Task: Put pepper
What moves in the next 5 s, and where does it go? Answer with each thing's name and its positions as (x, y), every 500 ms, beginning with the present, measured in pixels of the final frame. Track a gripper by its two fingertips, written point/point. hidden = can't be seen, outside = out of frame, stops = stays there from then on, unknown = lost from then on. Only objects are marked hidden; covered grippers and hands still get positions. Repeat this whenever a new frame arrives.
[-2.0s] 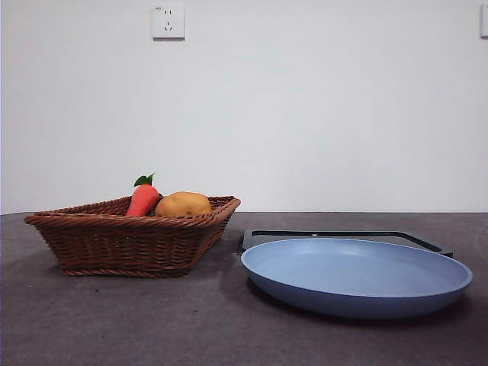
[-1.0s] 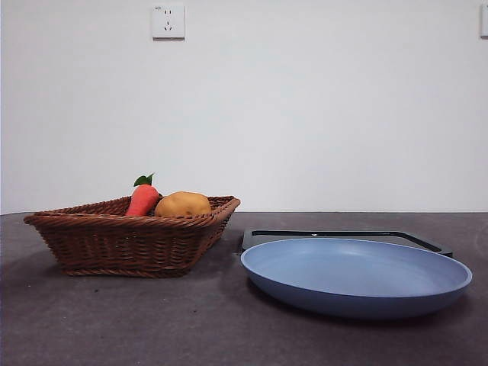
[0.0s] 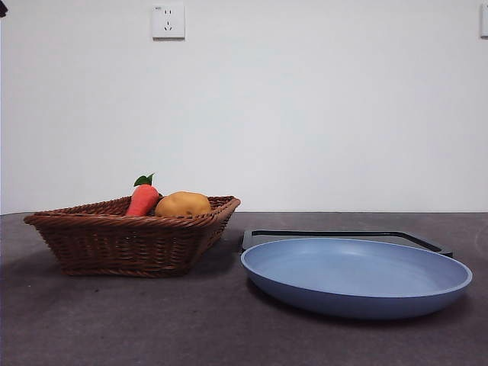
blue plate: (356, 278) (356, 278) (356, 278) (358, 278) (371, 196) (393, 68) (396, 64) (396, 64) (390, 89) (359, 135) (312, 153)
green pepper: hidden hidden hidden hidden hidden hidden hidden hidden (149, 125) (194, 98) (279, 137)
left gripper: outside outside outside outside (37, 78)/(76, 54) (114, 191)/(153, 190) (124, 228)/(160, 226) (125, 240)/(152, 238) (138, 176)/(159, 178) (192, 101)/(213, 105) (279, 143)/(300, 148)
right gripper: outside (452, 126)/(486, 136) (415, 239)/(455, 251) (422, 274)/(434, 273) (441, 174)/(451, 176) (478, 52)/(485, 57) (485, 47)/(486, 52) (485, 47)/(486, 52) (477, 71)/(482, 77) (436, 121)/(446, 126) (391, 140)/(401, 147)

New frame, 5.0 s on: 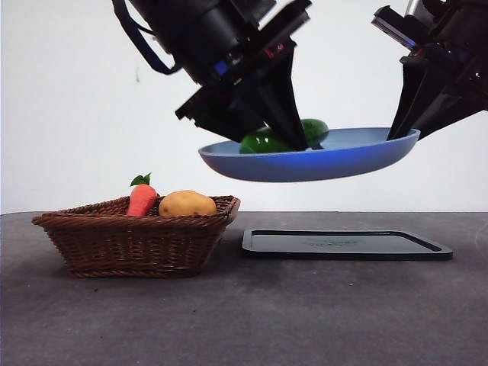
blue plate: (310, 154) (313, 151) (339, 171) (343, 223) (341, 231) stops
green pepper: (283, 139) (291, 137) (329, 162) (338, 218) (336, 227) stops
left gripper: (282, 145)/(303, 149) (276, 129)/(309, 119) outside outside outside outside outside outside outside outside outside
right gripper: (389, 140)/(399, 148) (398, 140)/(407, 148) (420, 160)/(426, 170) (406, 218)/(410, 227) (401, 228)/(406, 235) (405, 207)/(429, 219) outside outside outside outside outside

